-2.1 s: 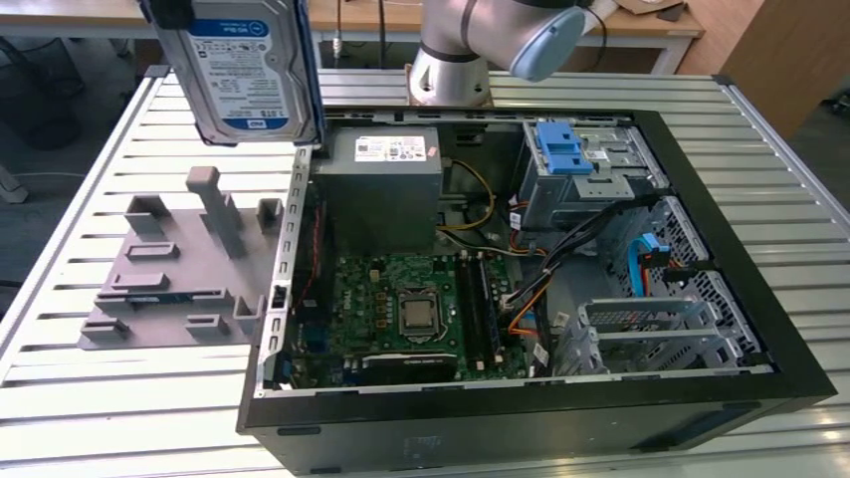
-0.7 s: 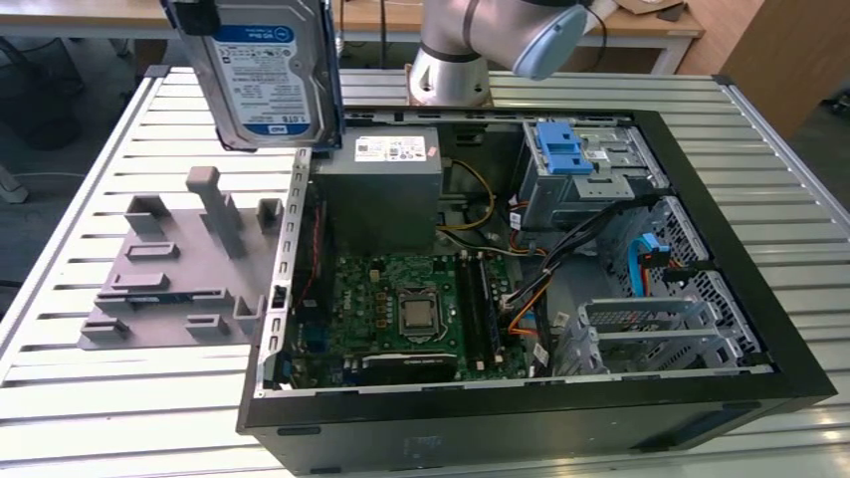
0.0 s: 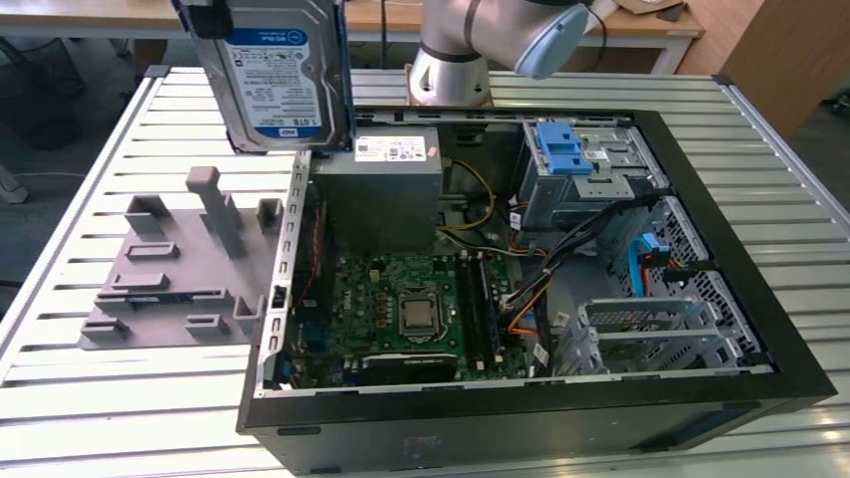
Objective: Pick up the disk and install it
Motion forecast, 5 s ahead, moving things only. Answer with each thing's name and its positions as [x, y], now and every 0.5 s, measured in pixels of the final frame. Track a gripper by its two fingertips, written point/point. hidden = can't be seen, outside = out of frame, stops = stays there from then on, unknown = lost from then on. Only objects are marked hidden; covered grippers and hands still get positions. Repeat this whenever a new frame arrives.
hard disk in blue caddy: [272, 70] [281, 72] [289, 74] [299, 77] [309, 80] [320, 81] [330, 83] [341, 85] [352, 86] [364, 87] [376, 88]
black two-finger gripper: [212, 36]/[219, 24] [222, 38]/[228, 26] [233, 40]/[238, 28] [243, 42]/[248, 30] [252, 45]/[258, 33] [263, 47]/[268, 35] [275, 50]/[278, 38] [286, 51]/[289, 39] [298, 53]/[301, 41] [311, 55]/[313, 43] [323, 57]/[326, 45]

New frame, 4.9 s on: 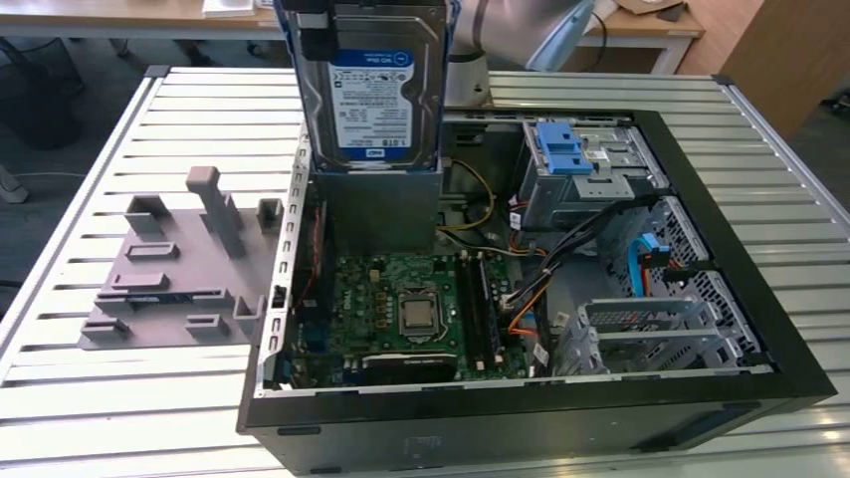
hard disk in blue caddy: [373, 88] [387, 88] [399, 89] [412, 90] [416, 90] [423, 90] [435, 90] [444, 90] [453, 90] [462, 90] [469, 90]
black two-finger gripper: [320, 57]/[323, 45] [335, 59]/[337, 47] [349, 60]/[350, 48] [361, 61]/[363, 49] [367, 61]/[368, 49] [376, 61]/[377, 49] [388, 62]/[388, 50] [399, 62]/[398, 50] [409, 62]/[408, 50] [419, 62]/[418, 50] [426, 62]/[425, 50]

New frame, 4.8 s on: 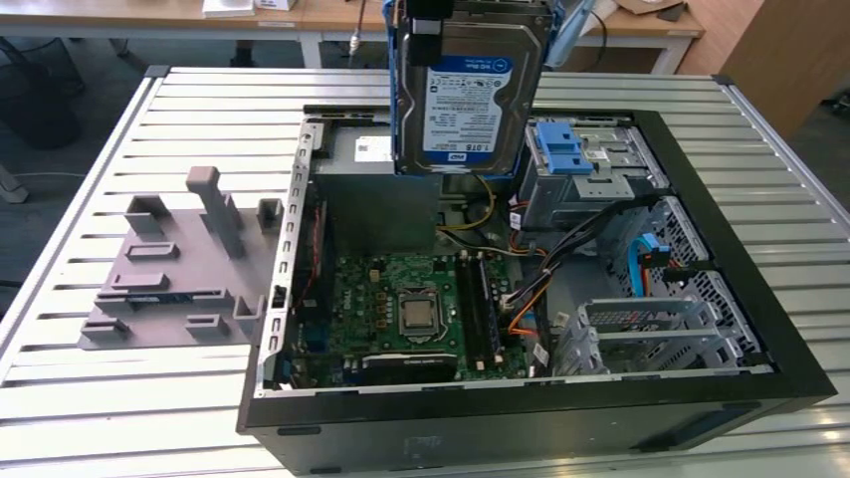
hard disk in blue caddy: [468, 90] [470, 90] [482, 90] [495, 90] [495, 90] [495, 90] [495, 90] [496, 91] [497, 93] [498, 97] [500, 104]
black two-finger gripper: [425, 62]/[424, 50] [428, 62]/[426, 50] [440, 62]/[438, 50] [456, 62]/[453, 50] [456, 62]/[453, 50] [456, 62]/[453, 50] [456, 62]/[453, 50] [456, 63]/[453, 51] [456, 66]/[454, 54] [457, 69]/[455, 57] [458, 76]/[456, 64]

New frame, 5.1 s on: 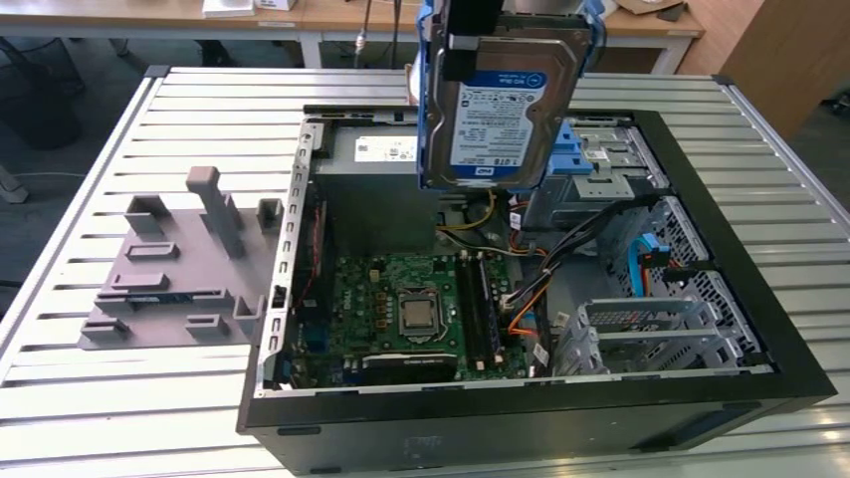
hard disk in blue caddy: [501, 105] [502, 108] [503, 113] [505, 119] [508, 125] [510, 131] [514, 136] [528, 138] [535, 147] [539, 157] [544, 168]
black two-finger gripper: [458, 77]/[456, 65] [459, 80]/[456, 68] [460, 85]/[458, 73] [462, 92]/[459, 79] [463, 98]/[461, 86] [465, 105]/[463, 92] [469, 111]/[466, 98] [484, 114]/[481, 100] [490, 123]/[486, 110] [494, 135]/[490, 120] [497, 146]/[493, 132]

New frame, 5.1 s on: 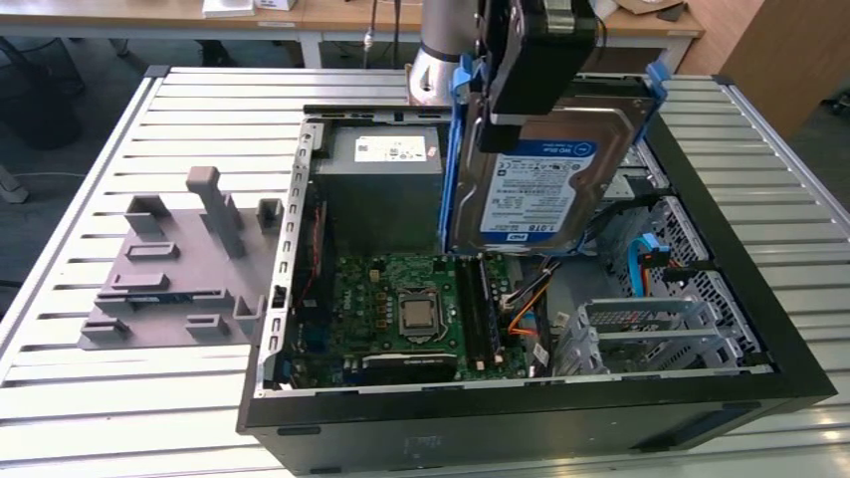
hard disk in blue caddy: [545, 170] [557, 172] [566, 178] [570, 188] [580, 201] [597, 206] [614, 211] [621, 218] [627, 222] [631, 224] [641, 227]
black two-finger gripper: [498, 149]/[494, 134] [512, 151]/[507, 137] [522, 157]/[517, 143] [527, 169]/[521, 154] [536, 182]/[531, 166] [555, 189]/[549, 173] [574, 195]/[567, 179] [582, 203]/[576, 187] [589, 208]/[582, 192] [593, 209]/[586, 194] [603, 213]/[596, 197]

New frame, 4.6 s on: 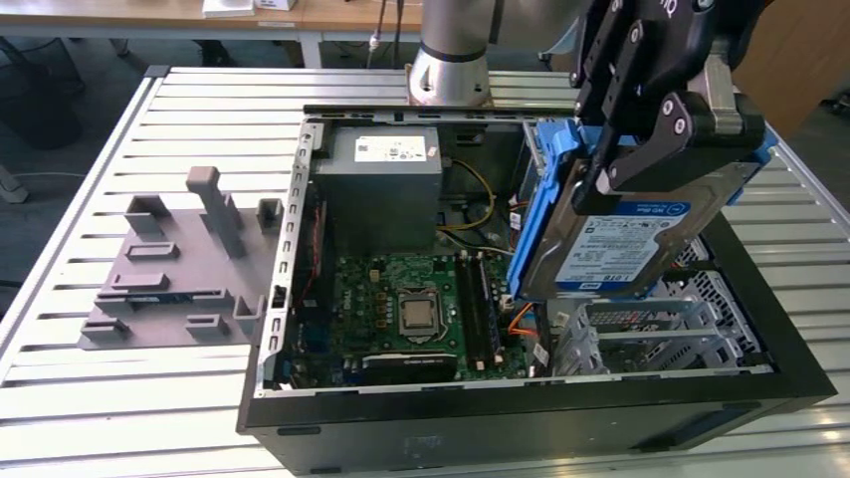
hard disk in blue caddy: [632, 224] [643, 228] [654, 232] [665, 236] [672, 240] [679, 245] [687, 249] [697, 251] [701, 252] [706, 252] [711, 252]
black two-finger gripper: [594, 210]/[587, 194] [605, 214]/[598, 198] [617, 219]/[609, 202] [629, 223]/[619, 206] [637, 229]/[628, 212] [645, 234]/[635, 217] [654, 239]/[645, 221] [664, 241]/[654, 224] [669, 243]/[660, 226] [675, 243]/[665, 226] [681, 244]/[671, 227]

